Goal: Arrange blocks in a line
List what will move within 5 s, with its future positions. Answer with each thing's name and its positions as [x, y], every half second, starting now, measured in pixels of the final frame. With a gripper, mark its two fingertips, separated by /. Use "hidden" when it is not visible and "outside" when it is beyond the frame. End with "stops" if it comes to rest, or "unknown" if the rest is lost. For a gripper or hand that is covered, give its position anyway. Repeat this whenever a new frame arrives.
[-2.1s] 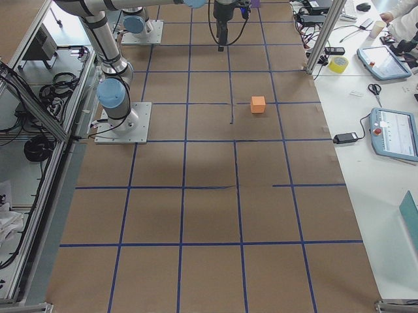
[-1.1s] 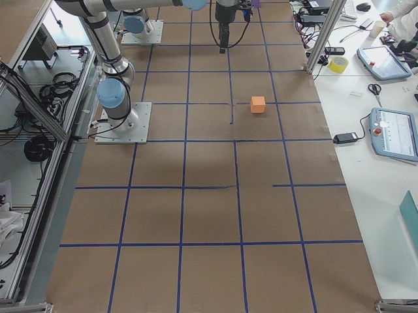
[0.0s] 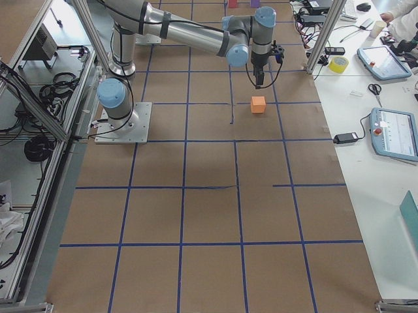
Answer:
orange block: [258, 104] [258, 104] [257, 100] [256, 86] [254, 73] [251, 67] [248, 62] stops
left gripper: [258, 88]/[257, 81] [261, 99]/[260, 91] [262, 102]/[262, 94] [259, 90]/[258, 82] [256, 77]/[255, 70] [253, 71]/[252, 64] [249, 67]/[249, 60] [248, 66]/[248, 60] [248, 68]/[248, 61] [252, 64]/[251, 57] [253, 59]/[252, 53]

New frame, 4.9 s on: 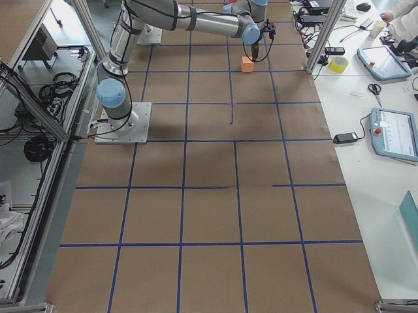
left gripper: [255, 61]/[254, 54] [246, 56]/[246, 49] [238, 51]/[238, 45] [234, 51]/[234, 45] [229, 50]/[229, 45] stops

